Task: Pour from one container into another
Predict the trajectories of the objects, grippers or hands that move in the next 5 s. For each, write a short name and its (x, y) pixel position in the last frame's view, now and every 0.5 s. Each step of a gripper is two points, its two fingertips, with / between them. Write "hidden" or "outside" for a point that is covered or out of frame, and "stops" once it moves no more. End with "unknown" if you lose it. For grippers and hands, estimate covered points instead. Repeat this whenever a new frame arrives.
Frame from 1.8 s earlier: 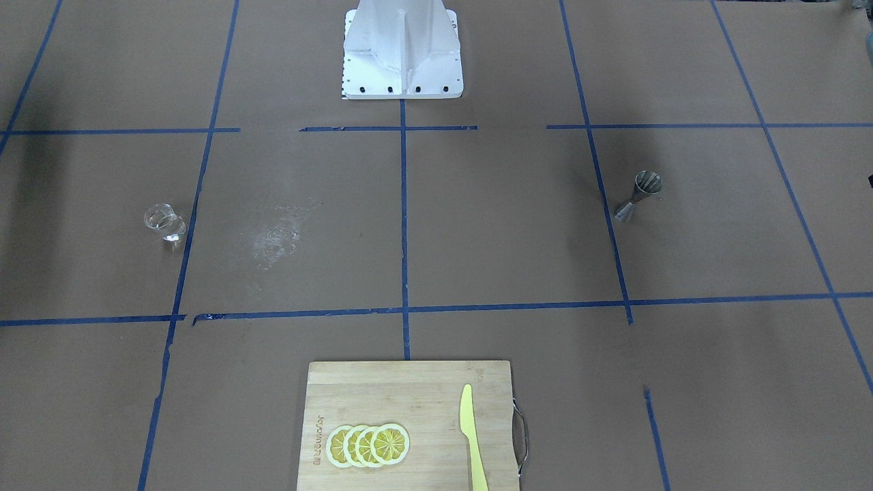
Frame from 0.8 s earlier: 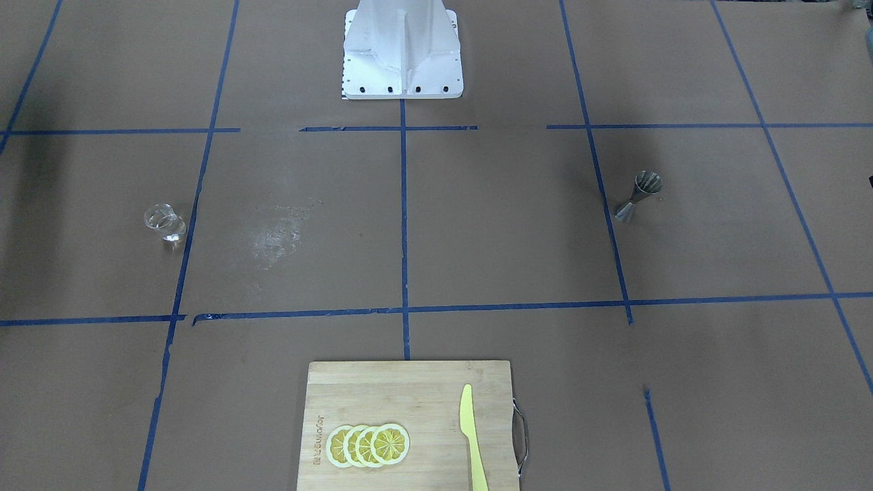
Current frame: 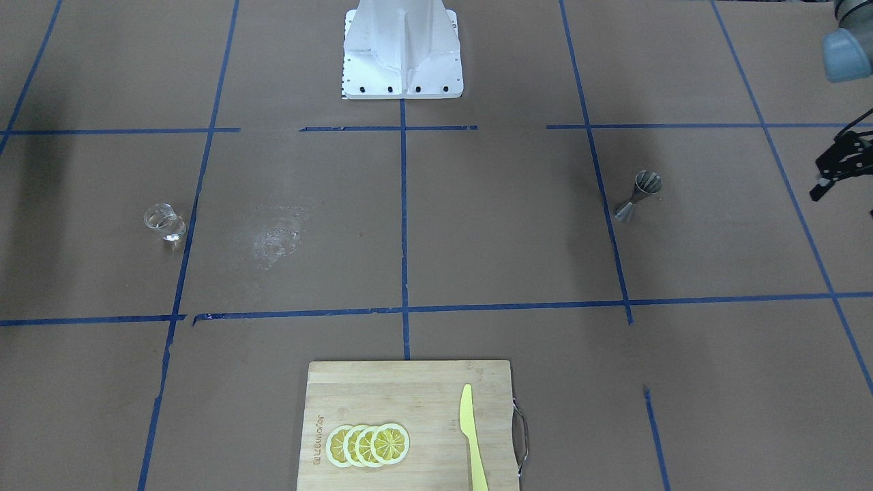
robot's left gripper: (825, 216)/(772, 196) (732, 192)/(684, 175) (700, 185)/(651, 176) (689, 179)/(641, 174) (684, 183)/(638, 180) (679, 188)/(633, 187) (667, 199)/(622, 198) (662, 206)/(622, 206) (658, 209)/(626, 209) (652, 210)/(627, 210) (640, 209)/(629, 209)

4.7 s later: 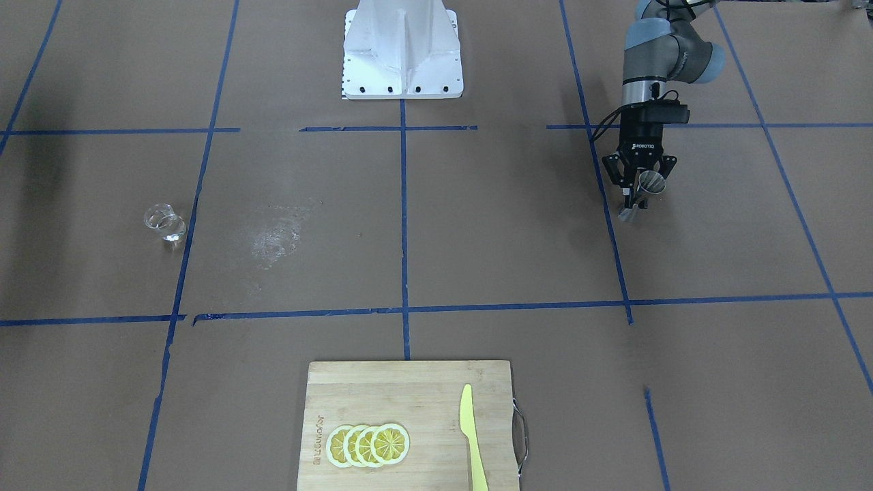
steel jigger: (642, 195) (639, 192) (635, 190) (635, 188) (640, 186) (645, 185) (627, 179) (580, 166) (534, 157) (494, 160) (463, 164)
robot's left gripper: (646, 210)/(627, 210) (637, 208)/(626, 207) (631, 203)/(621, 202) (630, 205)/(620, 204) (641, 210)/(630, 209) (646, 205)/(636, 204) (635, 195)/(624, 193) (595, 186)/(583, 183) (532, 169)/(519, 167) (492, 172)/(480, 170) (464, 183)/(452, 179)
robot's right gripper: outside outside outside outside outside outside outside outside (50, 190)/outside (121, 186)/(67, 199) (170, 182)/(119, 189)

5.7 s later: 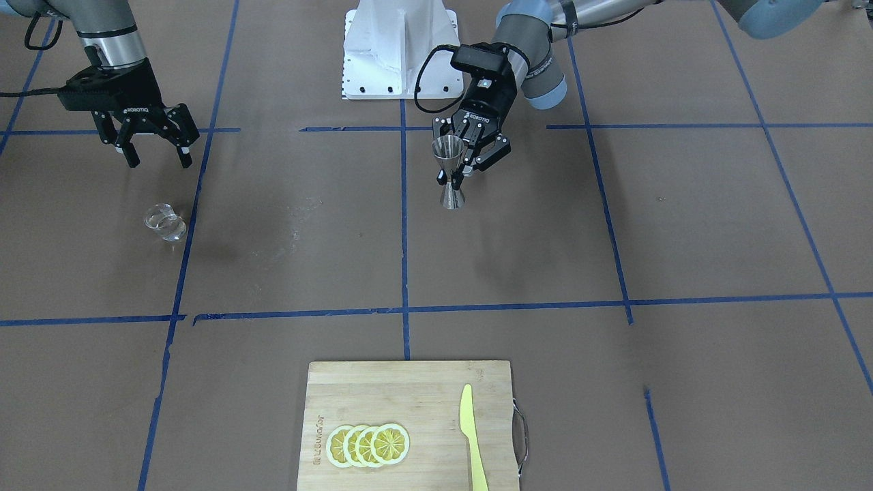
robot's right gripper: (187, 168)/(138, 168) (188, 167)/(137, 169) (181, 183)/(132, 185) (185, 196)/(140, 197) (190, 205)/(146, 206) (187, 212)/(143, 213) (197, 217)/(153, 218) (193, 223)/(149, 224) (190, 226)/(146, 226) (193, 230)/(150, 230) (189, 233)/(154, 234)

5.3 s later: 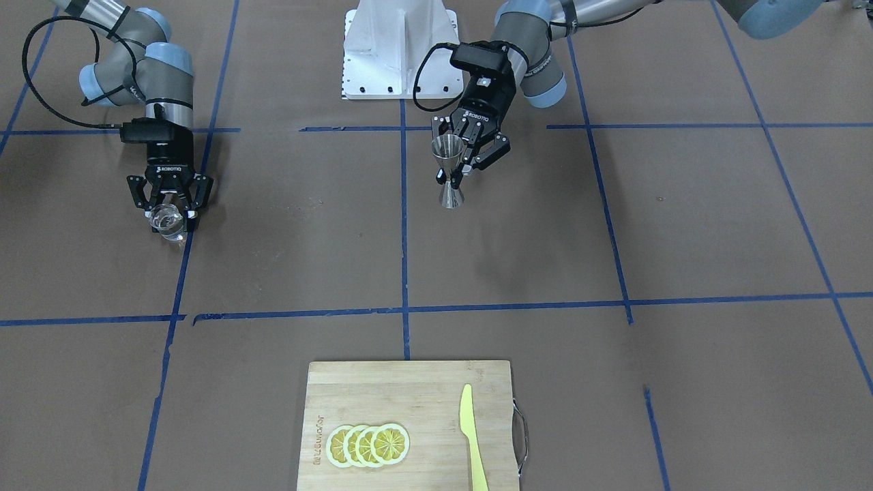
steel jigger: (450, 170) (451, 170) (447, 170) (432, 170) (419, 170) (411, 172) (402, 174) stops
small clear glass cup: (168, 222) (189, 203) (216, 186) (254, 169) (284, 154) (303, 138) (322, 123) (341, 117) (356, 113) (370, 111) (369, 114)
robot's left gripper: (454, 188)/(442, 184) (454, 188)/(442, 184) (455, 190)/(444, 186) (437, 188)/(426, 183) (419, 188)/(410, 182) (407, 190)/(398, 184) (402, 192)/(393, 185) stops
robot's right gripper: (187, 234)/(160, 235) (205, 221)/(177, 223) (235, 194)/(205, 200) (281, 179)/(249, 185) (308, 167)/(277, 174) (324, 142)/(293, 149) (347, 133)/(315, 139) (365, 128)/(333, 134) (379, 125)/(347, 129) (387, 124)/(356, 127) (385, 130)/(354, 131)

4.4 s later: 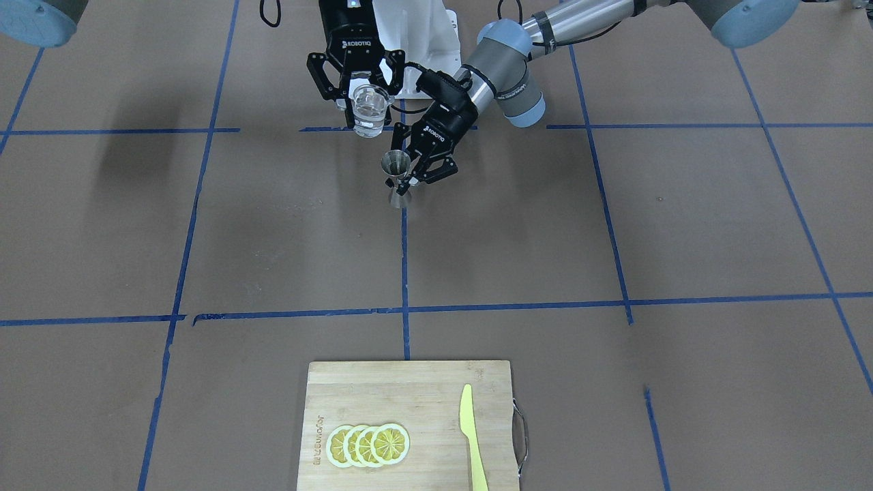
small clear glass cup: (370, 110) (369, 114) (368, 117) (367, 120) (365, 123) (363, 127) stops
robot's right gripper: (387, 124)/(355, 127) (385, 130)/(354, 131) (383, 134)/(353, 134) (381, 136)/(353, 135) (378, 139)/(351, 138) (373, 145)/(347, 143) (369, 149)/(344, 146) (366, 151)/(341, 147) stops

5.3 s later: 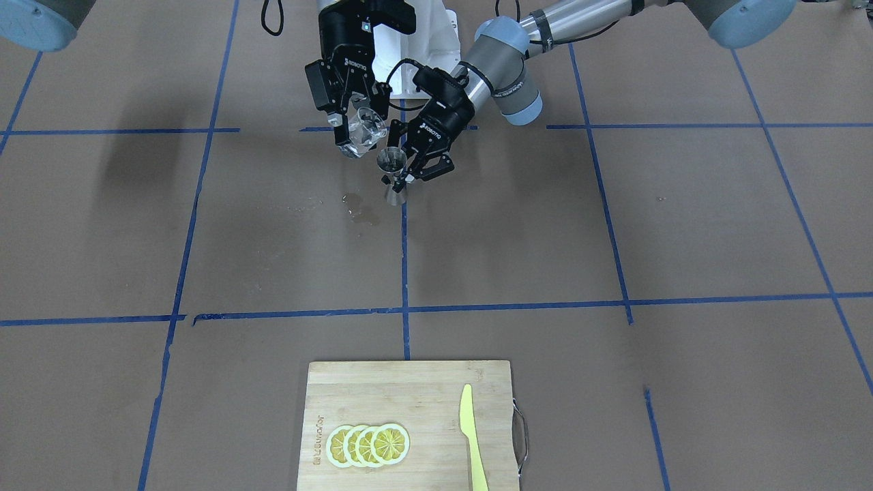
steel jigger: (393, 175) (393, 174) (395, 173) (427, 168) (458, 163) (509, 161) (608, 164) (701, 168) (696, 170) (691, 172) (687, 173)
small clear glass cup: (363, 130) (361, 129) (356, 129) (314, 142) (272, 154) (241, 164) stops
robot's left gripper: (393, 192)/(385, 186) (393, 192)/(384, 185) (393, 190)/(384, 183) (394, 189)/(385, 182) (418, 184)/(408, 178) (510, 178)/(499, 173) (642, 177)/(630, 174) (705, 184)/(692, 183) (699, 187)/(687, 185) (691, 186)/(679, 185) (682, 188)/(671, 186)
robot's right gripper: (369, 150)/(345, 146) (389, 138)/(358, 139) (374, 143)/(342, 147) (327, 156)/(293, 160) (280, 170)/(248, 174) (258, 180)/(227, 182) stops

